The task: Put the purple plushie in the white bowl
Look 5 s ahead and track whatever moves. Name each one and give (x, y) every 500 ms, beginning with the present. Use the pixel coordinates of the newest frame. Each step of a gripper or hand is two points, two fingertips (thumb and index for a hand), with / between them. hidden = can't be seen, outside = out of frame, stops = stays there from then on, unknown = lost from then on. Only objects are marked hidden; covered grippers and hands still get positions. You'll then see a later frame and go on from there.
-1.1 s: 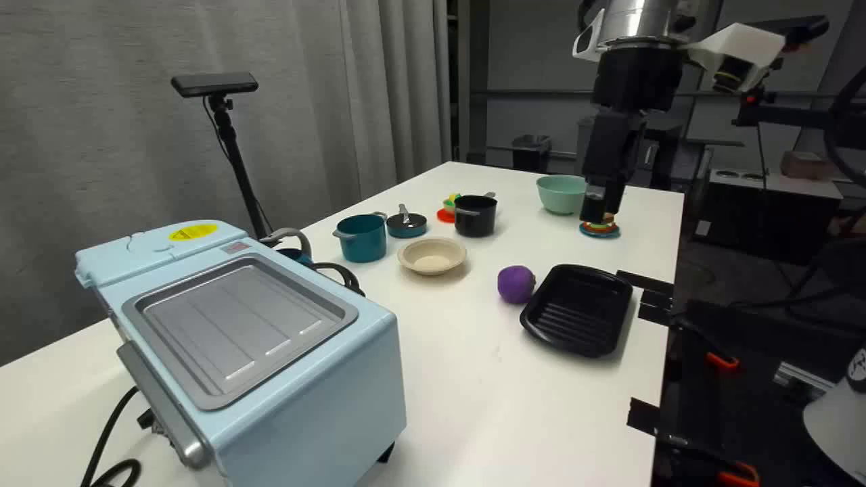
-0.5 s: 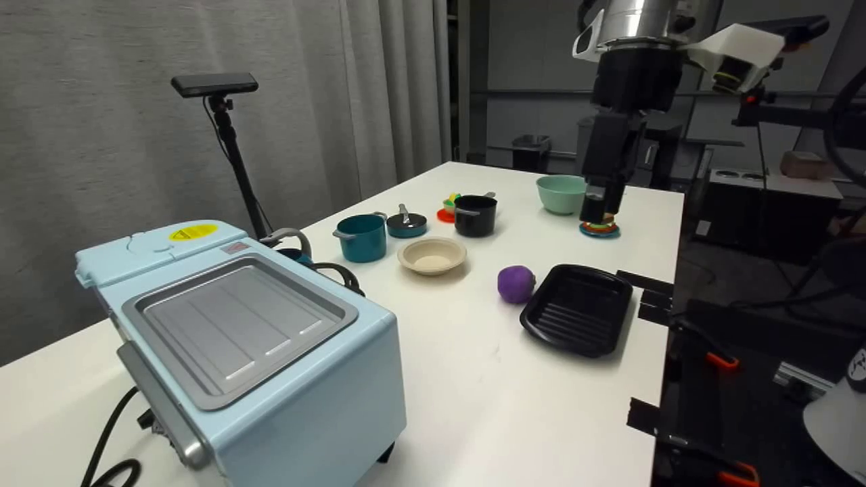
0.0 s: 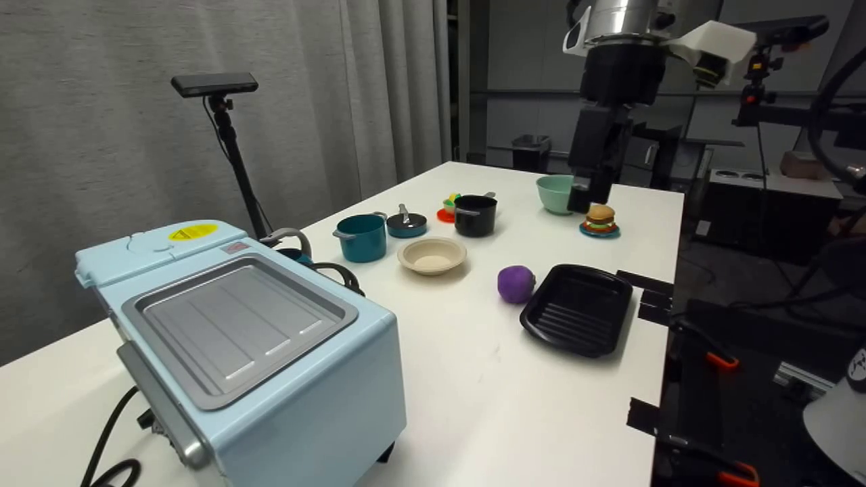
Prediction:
purple plushie: (516, 284) (516, 284) (516, 284) (513, 280) (498, 261) (481, 244) (459, 233) (436, 223) (433, 235) (435, 242) (430, 254)
black robot gripper: (578, 211)/(598, 203) (555, 237)/(577, 226) (531, 262)/(556, 249) (510, 280)/(534, 266) (494, 266)/(513, 254) (477, 252)/(492, 243) (453, 240)/(469, 232) (428, 228)/(446, 221) (425, 240)/(444, 233) (423, 245)/(449, 237) (414, 245)/(453, 238)
human hand: outside outside outside (843, 196)/(833, 194) (852, 142)/(842, 145) (854, 104)/(843, 112) (826, 133)/(808, 143) (798, 161)/(774, 174) (805, 165)/(776, 182) (811, 160)/(779, 177) (820, 149)/(783, 165)

